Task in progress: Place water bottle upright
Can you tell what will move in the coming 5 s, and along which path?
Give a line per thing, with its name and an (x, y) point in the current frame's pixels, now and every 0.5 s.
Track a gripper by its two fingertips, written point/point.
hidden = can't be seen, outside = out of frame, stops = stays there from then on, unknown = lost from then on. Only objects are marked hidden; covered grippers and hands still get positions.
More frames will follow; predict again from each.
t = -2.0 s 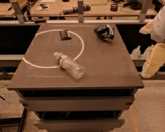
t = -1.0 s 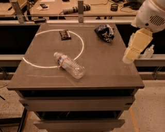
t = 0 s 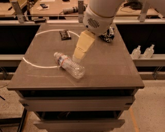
clear plastic water bottle: (70, 65) (70, 65) (70, 65) (70, 65) (70, 65) (70, 65) (71, 65) (74, 61) (74, 61) (73, 48) (69, 31)
robot gripper with yellow fingers: (76, 61)/(89, 46) (67, 60)/(84, 47) (59, 60)/(79, 47) (53, 61)/(76, 49) (53, 65)/(76, 53) (55, 69)/(77, 57) (60, 71)/(78, 58) (63, 70)/(76, 57) (67, 66)/(73, 57) (65, 53)/(71, 45) (61, 37)/(65, 30)

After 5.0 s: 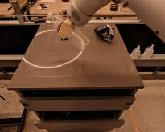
clear plastic water bottle: (69, 31) (69, 18) (77, 16) (85, 17) (85, 18) (86, 20) (86, 26) (84, 35) (83, 44) (80, 48) (78, 52)
robot gripper with yellow fingers: (61, 37)/(65, 30) (59, 22)/(64, 15) (67, 19)/(72, 12) (76, 20)/(79, 12) (77, 23)/(80, 14) (78, 26)/(81, 17) (78, 32)/(80, 23) (77, 41)/(79, 32) (75, 48)/(77, 39) (72, 52)/(75, 43) (69, 55)/(73, 47)

